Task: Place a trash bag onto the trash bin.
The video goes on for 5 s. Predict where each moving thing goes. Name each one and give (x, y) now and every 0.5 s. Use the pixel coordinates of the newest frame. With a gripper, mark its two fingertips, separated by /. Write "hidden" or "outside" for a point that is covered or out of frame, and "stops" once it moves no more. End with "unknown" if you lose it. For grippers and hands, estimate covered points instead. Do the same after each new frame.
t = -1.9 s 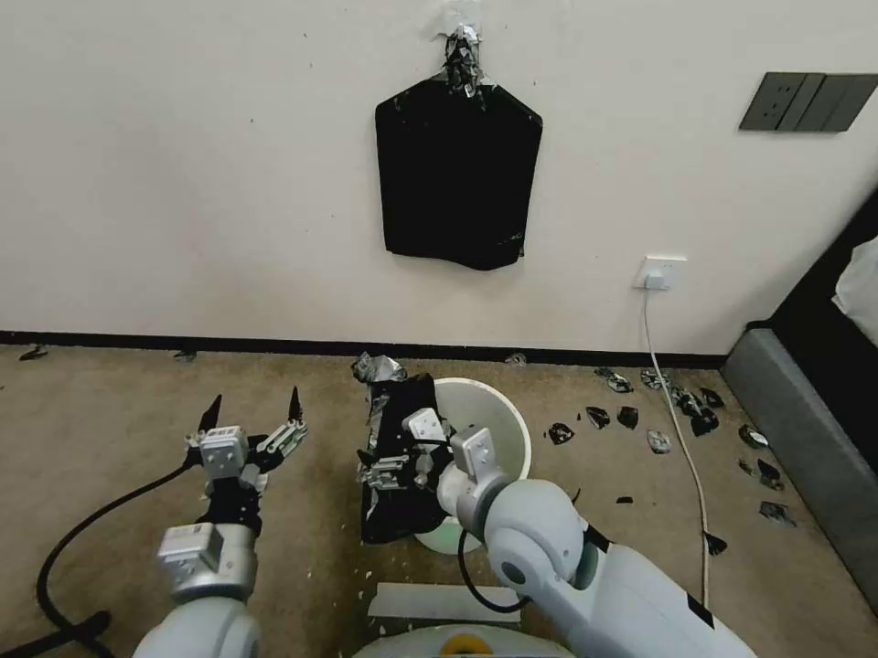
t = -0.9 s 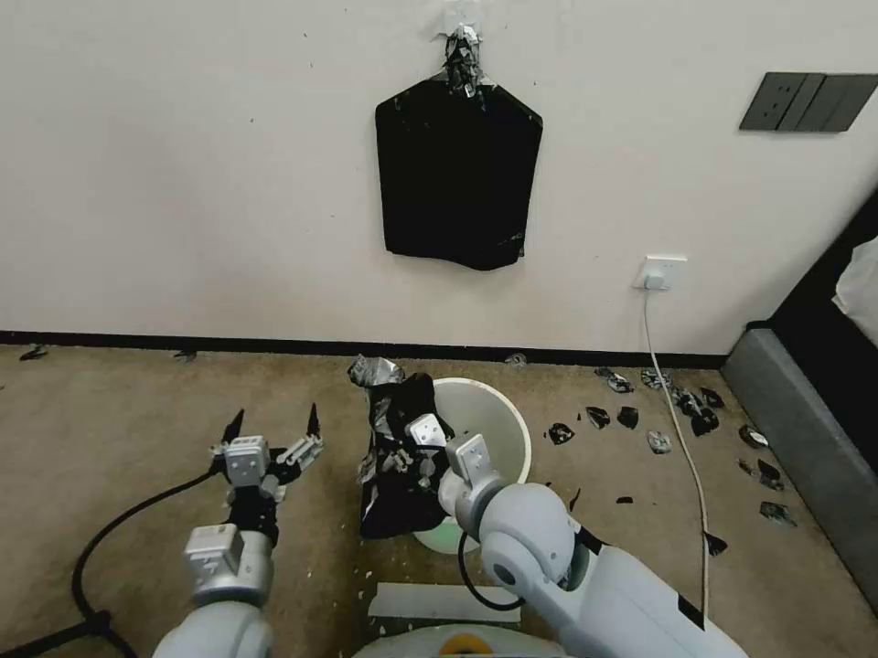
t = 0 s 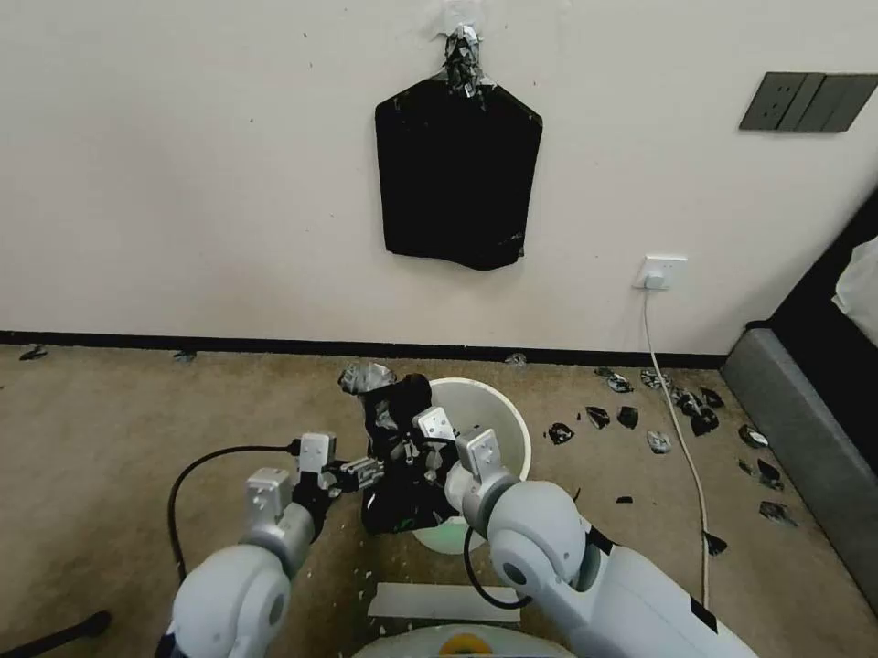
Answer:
black trash bag: (403, 452) (403, 452) (403, 452) (402, 451) (399, 450) (399, 442) (406, 425) (416, 409) (425, 398) (427, 389) (421, 386)
pale green trash bin: (457, 463) (457, 463) (453, 463) (449, 463) (443, 468) (435, 471) (429, 467) (431, 465) (431, 456) (424, 437) (415, 418)
robot's left gripper: (330, 442)/(386, 446) (351, 451)/(403, 453) (368, 450)/(416, 453) (381, 452)/(403, 452) (382, 453)/(385, 453) (374, 446)/(376, 446) (369, 438)/(371, 438) (364, 424)/(366, 424) (370, 408)/(372, 408) (359, 394)/(361, 394) (351, 386)/(353, 384)
robot's right gripper: (401, 429)/(400, 429) (403, 428)/(402, 428) (406, 428)/(405, 428) (410, 425)/(410, 425) (406, 426)/(406, 426) (417, 399)/(416, 399) (448, 369)/(448, 369) (477, 353)/(477, 353) (509, 372)/(509, 372) (513, 397)/(513, 397) (513, 409)/(512, 409)

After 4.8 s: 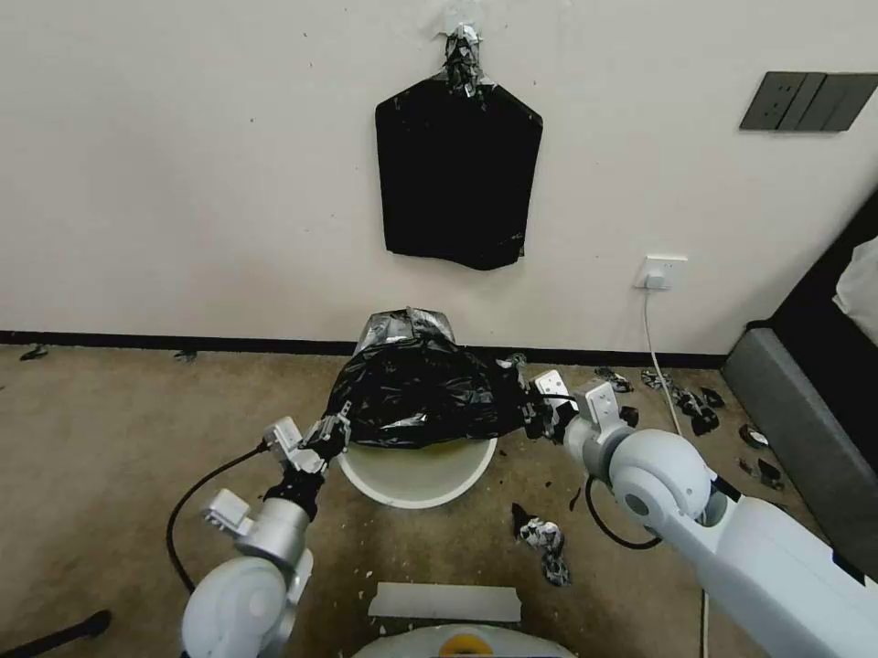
pale green trash bin: (416, 422) (414, 410) (411, 408) stops
robot's left gripper: (351, 390)/(353, 389) (354, 384)/(356, 383) (355, 392)/(357, 390) (346, 409)/(348, 408) stops
robot's right gripper: (516, 402)/(516, 402) (514, 412)/(509, 415) (528, 399)/(497, 417) (537, 374)/(487, 399) (546, 358)/(494, 382) (556, 371)/(503, 391) (526, 349)/(474, 365) (458, 378)/(431, 455) (474, 397)/(460, 461) (465, 423)/(460, 446) (462, 445)/(462, 446)

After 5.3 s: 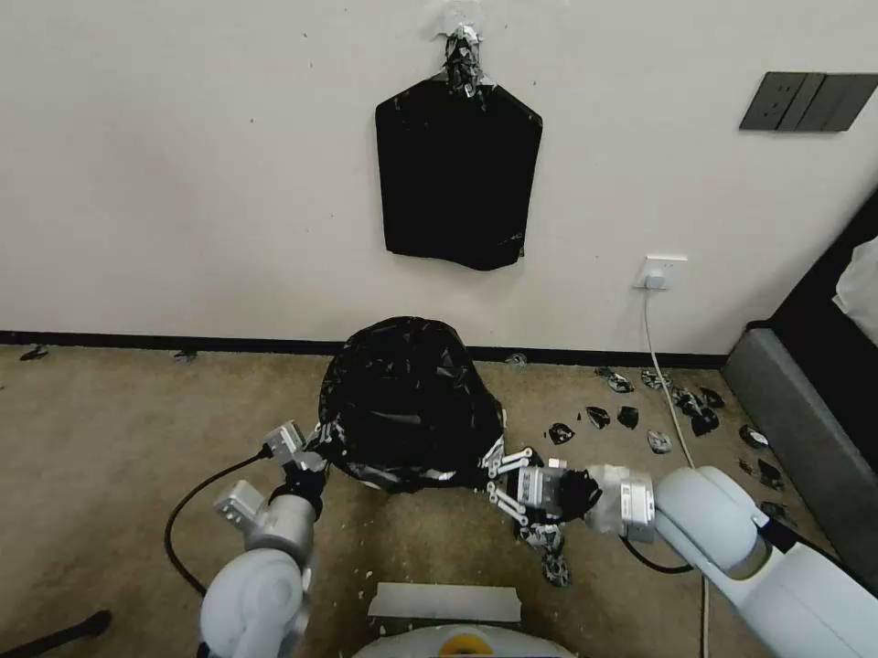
black trash bag: (410, 406) (416, 417) (428, 410) (436, 410) (439, 413) (437, 417) (417, 424) (409, 428) (414, 439) (436, 454) (448, 462)
pale green trash bin: (405, 406) (413, 404) (426, 407) (433, 409) (437, 412) (435, 416) (416, 424) (409, 428) (414, 439) (436, 454) (448, 462)
robot's left gripper: (342, 407)/(344, 406) (350, 407)/(352, 406) (360, 413)/(362, 412) (371, 422)/(373, 420) (374, 423)/(376, 422) (367, 419)/(369, 418) (356, 424)/(358, 423) (344, 427)/(346, 426) (347, 422)/(350, 421) (374, 426)/(377, 426) (383, 427)/(385, 427)
robot's right gripper: (452, 474)/(452, 474) (456, 504)/(456, 504) (476, 494)/(476, 494) (500, 483)/(500, 484) (509, 481)/(509, 482) (516, 485)/(515, 489) (510, 475)/(504, 514) (588, 360)/(550, 398) (516, 308)/(491, 330) (455, 413)/(455, 413) (456, 425)/(456, 425)

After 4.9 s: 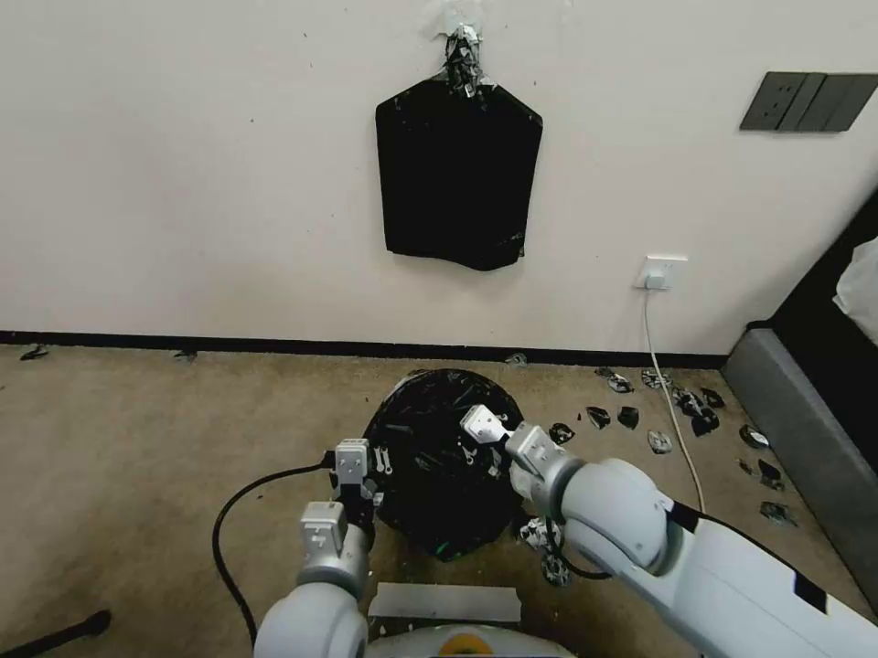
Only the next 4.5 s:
black trash bag: (446, 462) (458, 463) (463, 466) (464, 467) (451, 467) (435, 495) (438, 506) stops
pale green trash bin: (446, 462) (458, 463) (463, 466) (464, 467) (451, 469) (435, 498) (438, 509) stops
robot's left gripper: (381, 427)/(384, 427) (391, 427)/(394, 427) (396, 431)/(399, 431) (395, 433)/(398, 433) (380, 448)/(382, 447) (362, 475)/(364, 474) (363, 487)/(377, 481) (347, 488)/(390, 472) (331, 467)/(388, 451) (270, 401)/(332, 399)
robot's right gripper: (454, 423)/(454, 423) (460, 433)/(460, 433) (459, 440)/(459, 441) (461, 441)/(461, 441) (457, 411)/(454, 414) (459, 378)/(429, 404) (466, 382)/(417, 427) (467, 383)/(418, 427) (472, 380)/(423, 423) (622, 398)/(557, 400)

